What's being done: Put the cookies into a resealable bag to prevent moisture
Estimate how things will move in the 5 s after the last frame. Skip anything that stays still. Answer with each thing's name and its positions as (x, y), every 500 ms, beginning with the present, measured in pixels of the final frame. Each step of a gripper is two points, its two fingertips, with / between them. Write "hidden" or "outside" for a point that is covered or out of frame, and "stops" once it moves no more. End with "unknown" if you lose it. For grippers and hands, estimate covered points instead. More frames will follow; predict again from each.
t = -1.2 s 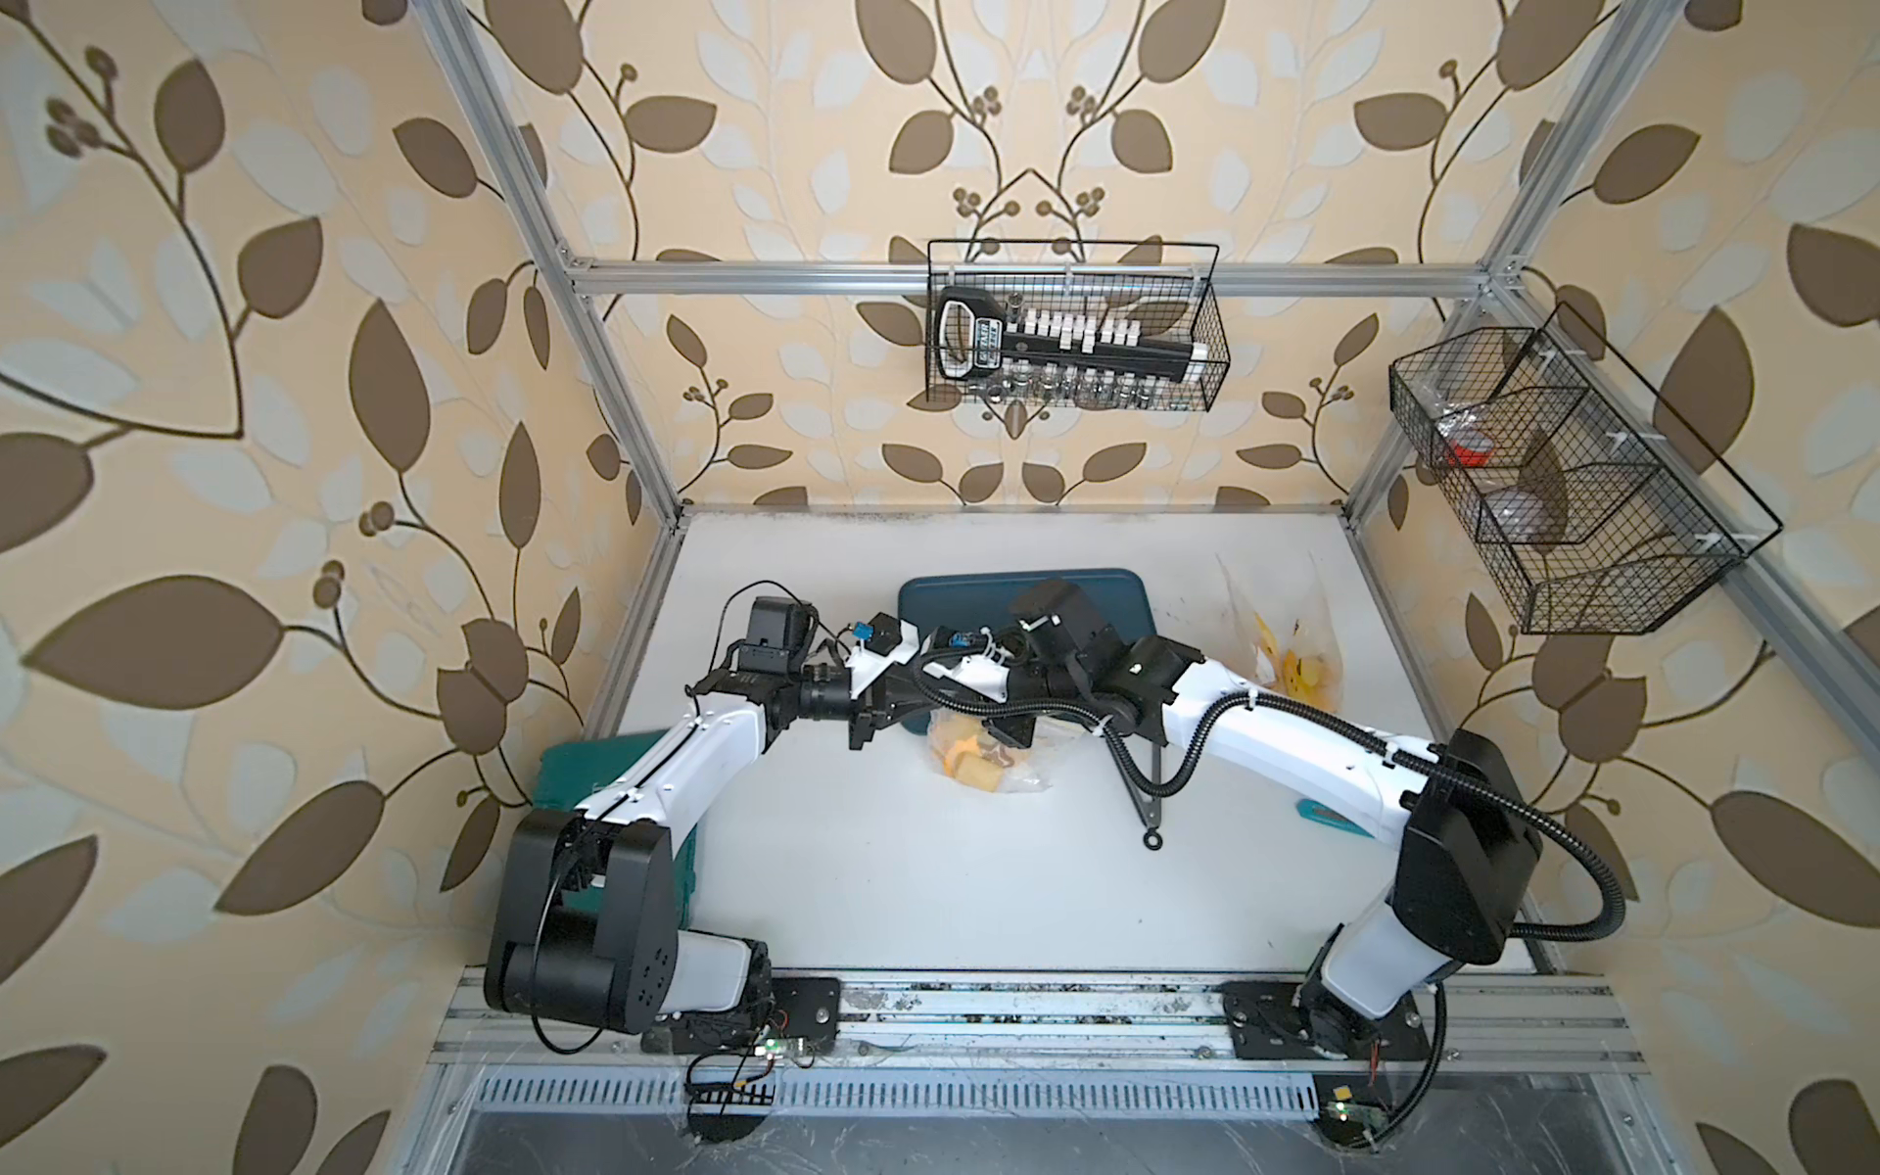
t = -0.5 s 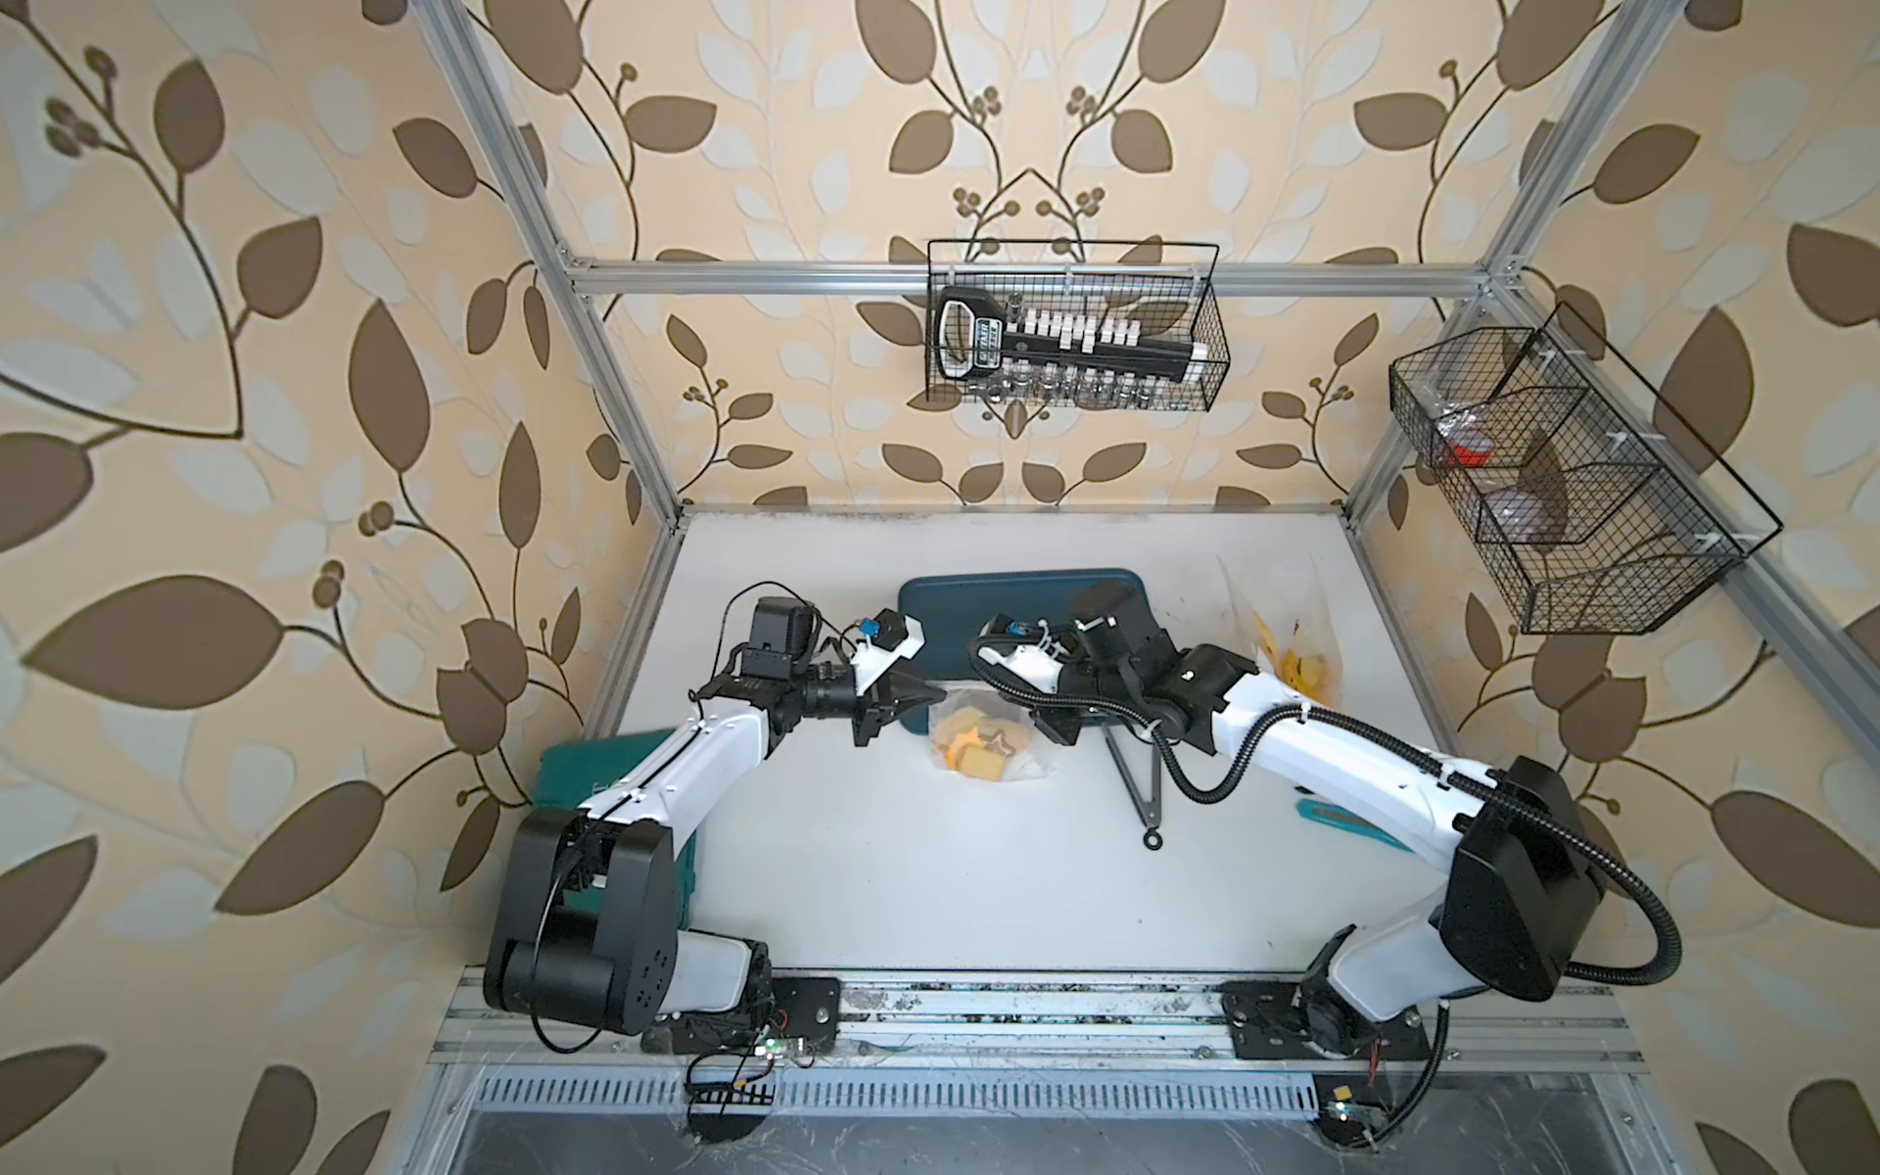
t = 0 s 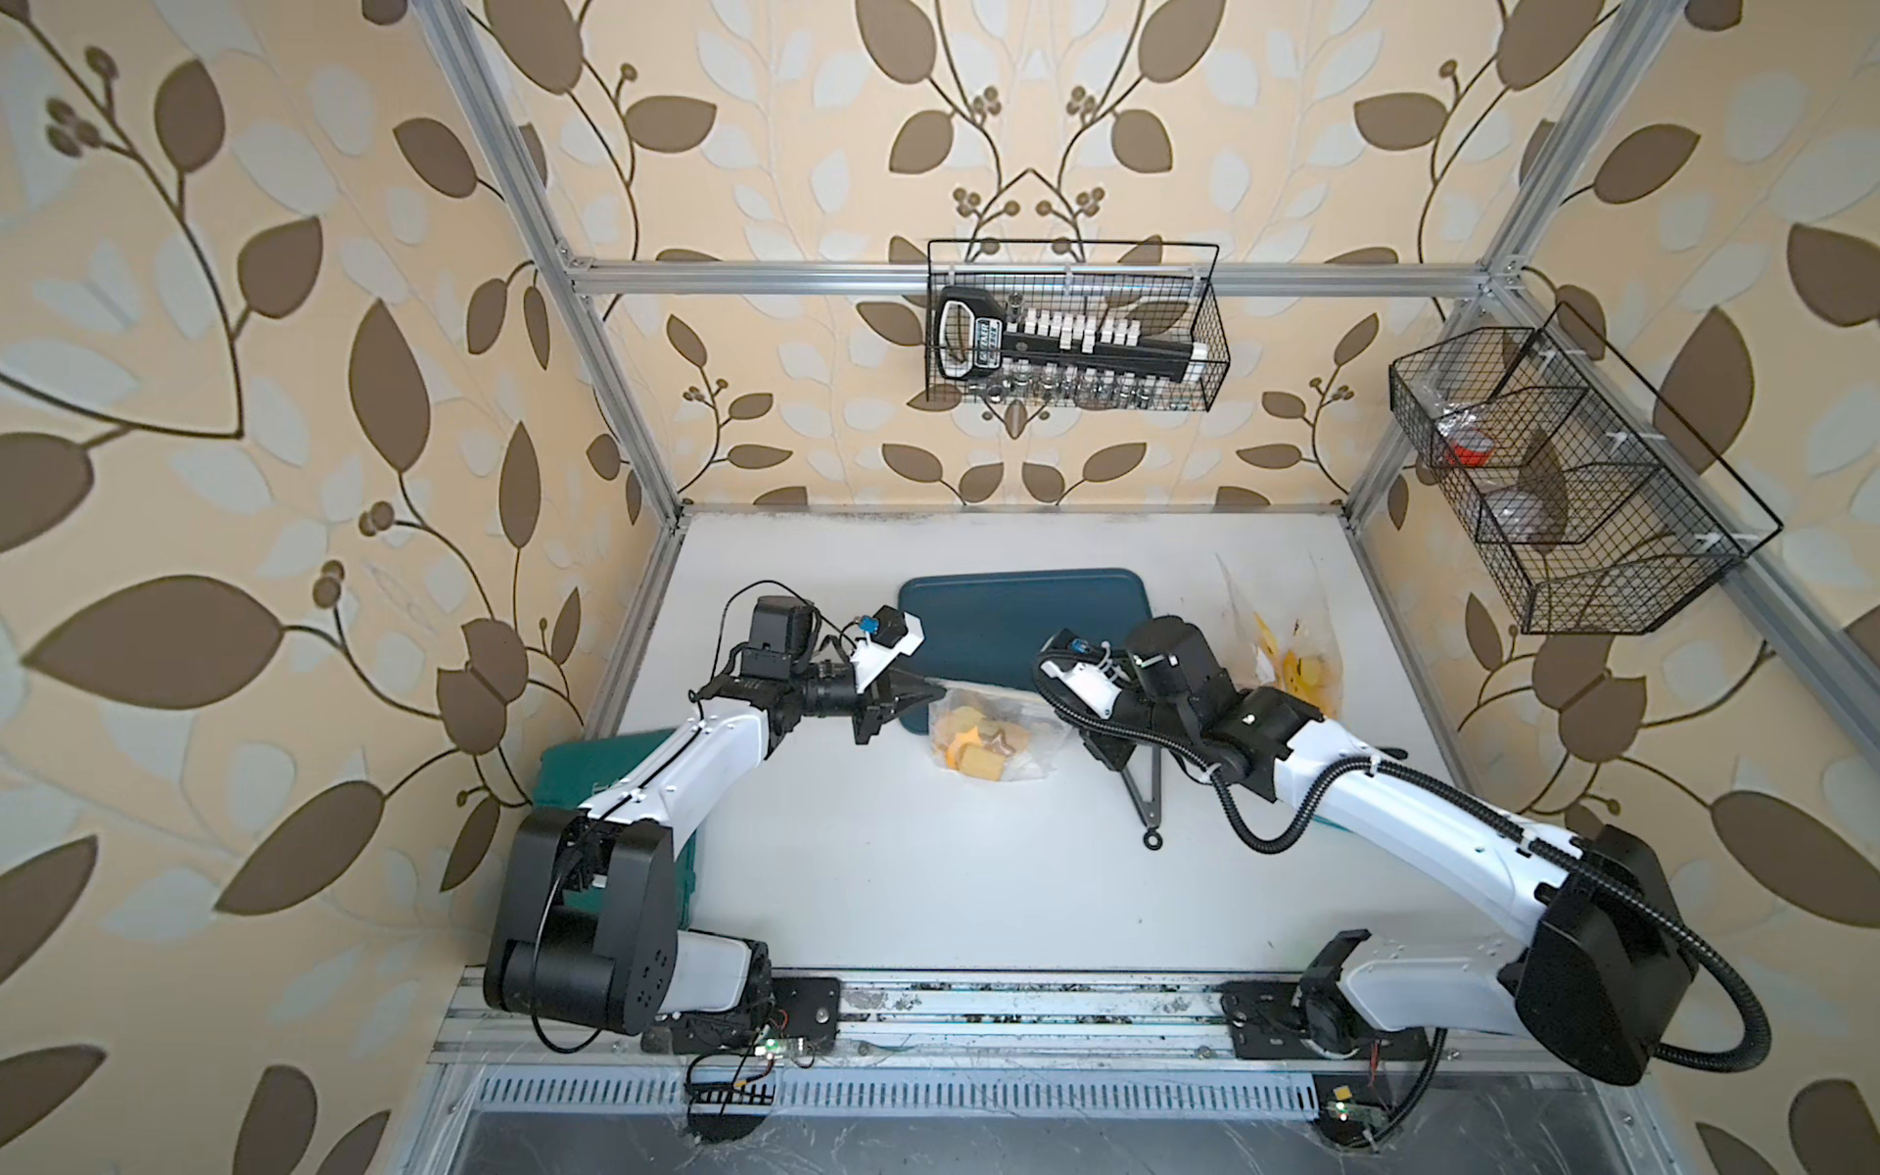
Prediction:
clear resealable bag of cookies: (990, 734) (999, 737) (995, 737) (991, 737) (993, 735) (1113, 617) (1234, 658) (1236, 667) (1234, 648) stops
robot's left gripper: (942, 689)/(942, 690) (958, 686)/(963, 705) (948, 688)/(948, 691) (946, 693)/(947, 695) (927, 652)/(950, 697) (818, 589)/(877, 591) (812, 602)/(872, 599) (810, 609)/(870, 604) (756, 655)/(823, 639) (759, 668)/(829, 666) (792, 649)/(863, 662)
robot's right gripper: (1058, 712)/(1062, 706) (1058, 719)/(1059, 717) (1057, 719)/(1058, 717) (1020, 715)/(1046, 668) (986, 686)/(987, 684) (1135, 548)/(1136, 548) (1244, 581)/(1246, 581) (1226, 590)/(1271, 593) (1242, 636)/(1319, 644) (1220, 682)/(1293, 688) (1230, 674)/(1304, 683)

